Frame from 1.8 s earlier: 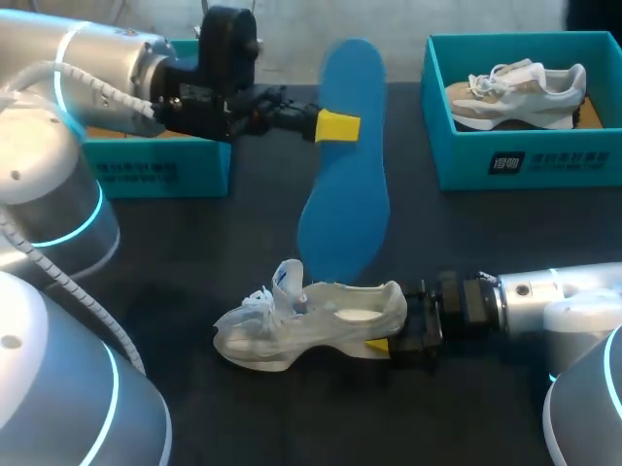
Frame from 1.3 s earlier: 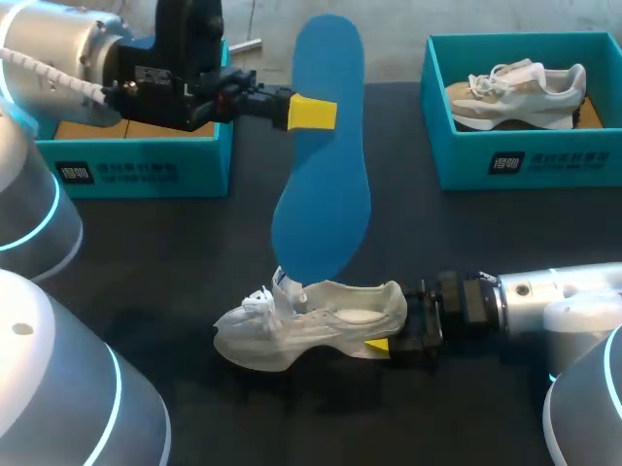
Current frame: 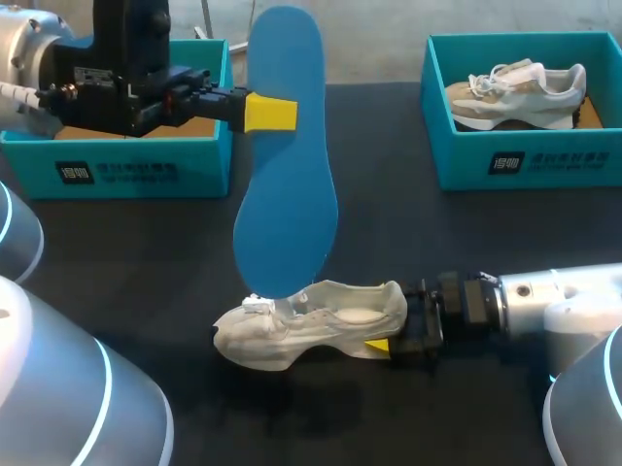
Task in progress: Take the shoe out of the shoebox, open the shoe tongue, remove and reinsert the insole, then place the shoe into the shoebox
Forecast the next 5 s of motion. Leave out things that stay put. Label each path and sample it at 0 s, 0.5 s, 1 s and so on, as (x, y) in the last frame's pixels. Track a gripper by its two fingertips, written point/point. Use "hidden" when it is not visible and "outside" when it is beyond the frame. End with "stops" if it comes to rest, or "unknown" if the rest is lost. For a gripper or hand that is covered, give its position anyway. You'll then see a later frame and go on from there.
robot's right gripper: (365, 342)/(364, 304) (378, 344)/(376, 298) (399, 331)/(397, 287) (402, 337)/(398, 290) (384, 331)/(382, 284) (366, 337)/(369, 290) (374, 334)/(375, 287) (369, 334)/(369, 287) (363, 335)/(363, 286) (361, 310)/(357, 262) (344, 306)/(339, 261)

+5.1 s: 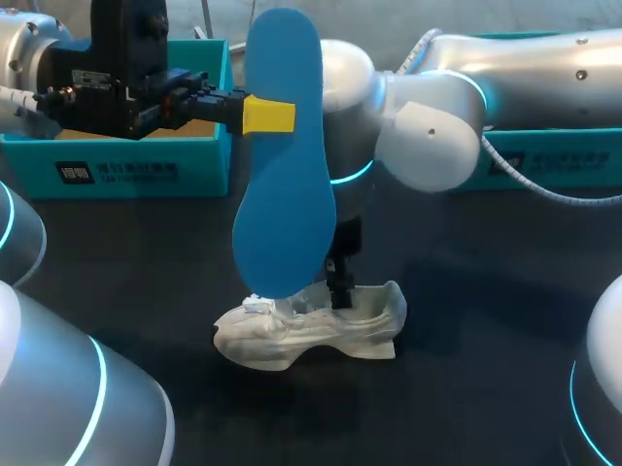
white sneaker: (309, 323) (309, 323) (310, 321) (308, 315) (307, 310) (310, 309) (313, 307) (321, 305) (328, 302) (331, 302) (332, 305)
robot's right gripper: (342, 308)/(337, 263) (341, 306)/(337, 272) (340, 296)/(339, 288) (340, 293)/(340, 292) (335, 290)/(335, 288) (338, 286)/(338, 284) (346, 302)/(347, 300) (350, 299)/(352, 298) (346, 306)/(348, 306) (349, 317)/(351, 317) (350, 321)/(353, 321)

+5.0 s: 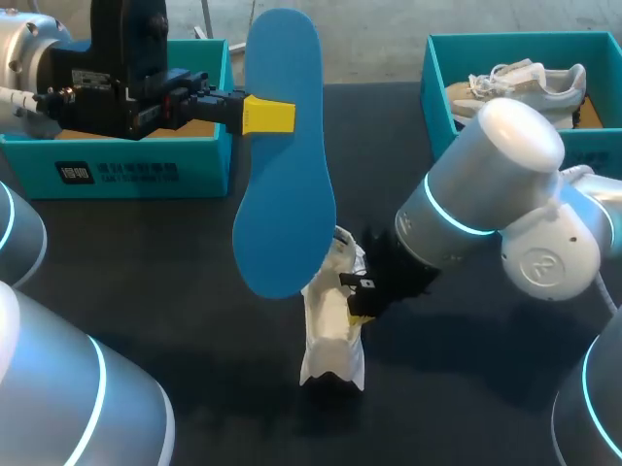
blue and black insole: (285, 161) (285, 161) (285, 161) (285, 161) (285, 161) (285, 161) (285, 161) (285, 160) (282, 145) (275, 115) (275, 101)
robot's left gripper: (293, 117)/(292, 118) (293, 117)/(292, 118) (293, 117)/(292, 118) (293, 117)/(292, 118) (293, 117)/(292, 118) (293, 117)/(292, 118) (293, 117)/(292, 118) (293, 117)/(292, 118) (284, 98)/(283, 101) stops
robot's right gripper: (350, 321)/(353, 321) (353, 327)/(355, 327) (329, 319)/(360, 322) (340, 302)/(386, 310) (351, 260)/(389, 280) (381, 247)/(401, 274) (387, 237)/(398, 270) (393, 217)/(400, 254) stops

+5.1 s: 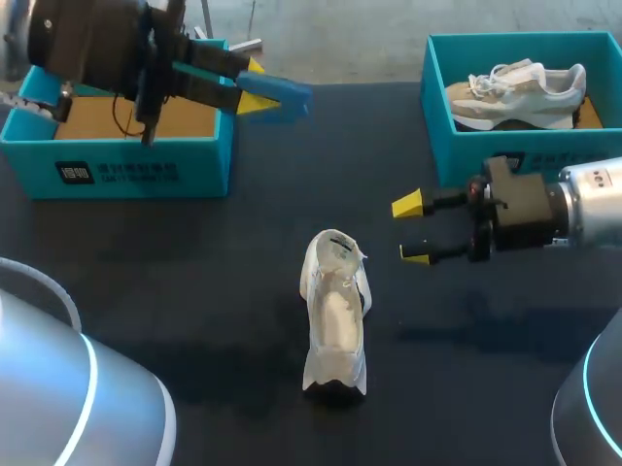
blue and black insole: (275, 98) (283, 129) (279, 149) (283, 170) (287, 191) (291, 213) (304, 217) (311, 220) (314, 222) (315, 223) (319, 223)
robot's left gripper: (280, 98)/(279, 103) (291, 133)/(290, 137) (290, 161)/(289, 164) (292, 199)/(291, 201) (293, 204)/(294, 206) (297, 225)/(298, 227) (313, 233)/(312, 235) (322, 241)/(322, 242) (322, 239)/(321, 240) (323, 239)/(322, 240) (327, 239)/(327, 241)
robot's right gripper: (393, 214)/(400, 251) (393, 214)/(400, 251) (393, 214)/(401, 251) (394, 214)/(401, 251) (393, 214)/(400, 250) (393, 214)/(400, 250) (393, 214)/(400, 250) (393, 214)/(400, 250) (383, 203)/(391, 239) (358, 184)/(367, 219) (346, 183)/(355, 218)

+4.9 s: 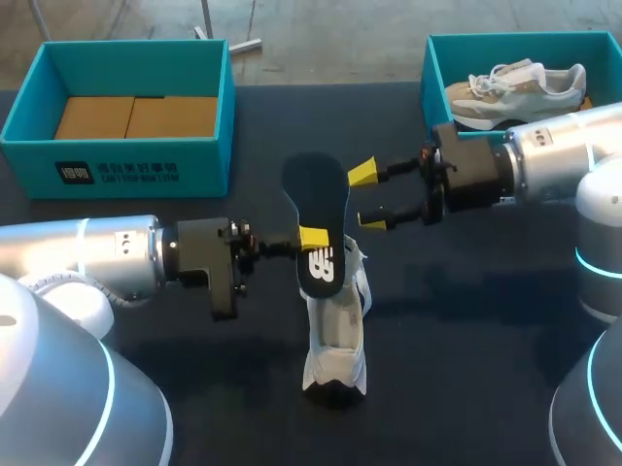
blue and black insole: (319, 223) (322, 223) (324, 222) (324, 221) (323, 216) (323, 218) (323, 214) (322, 210) (321, 213) (322, 218) (325, 225)
robot's left gripper: (326, 240)/(326, 241) (332, 239)/(332, 240) (333, 239)/(332, 240) (333, 239)/(332, 240) (333, 239)/(332, 240) (333, 239)/(332, 240) (333, 239)/(332, 240) (333, 239)/(332, 240) (330, 229)/(327, 246) (301, 208)/(295, 240) (270, 186)/(260, 223)
robot's right gripper: (349, 183)/(358, 218) (336, 186)/(344, 218) (327, 194)/(331, 212) (319, 201)/(322, 214) (315, 197)/(317, 209) (319, 203)/(320, 212) (323, 200)/(323, 211) (324, 203)/(324, 205) (322, 206)/(322, 208) (324, 211)/(324, 212) (326, 219)/(326, 220)

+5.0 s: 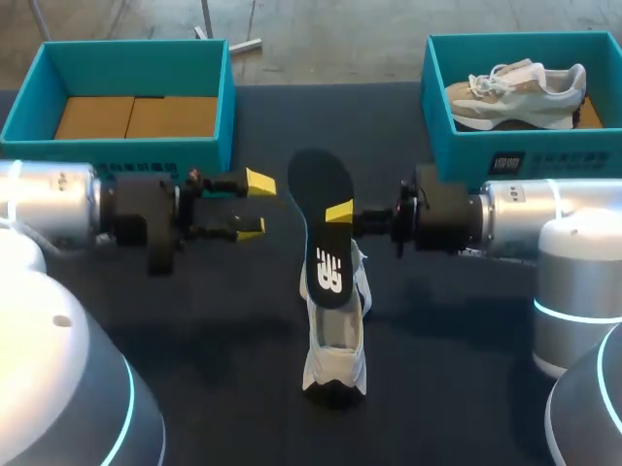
robot's left gripper: (270, 186)/(260, 223) (255, 157)/(232, 194) (268, 127)/(237, 165) (297, 92)/(254, 125) (318, 93)/(267, 118) (335, 103)/(280, 122) (363, 103)/(304, 118) (372, 102)/(314, 122) (330, 110)/(282, 146) (293, 124)/(259, 168) (274, 125)/(257, 173)

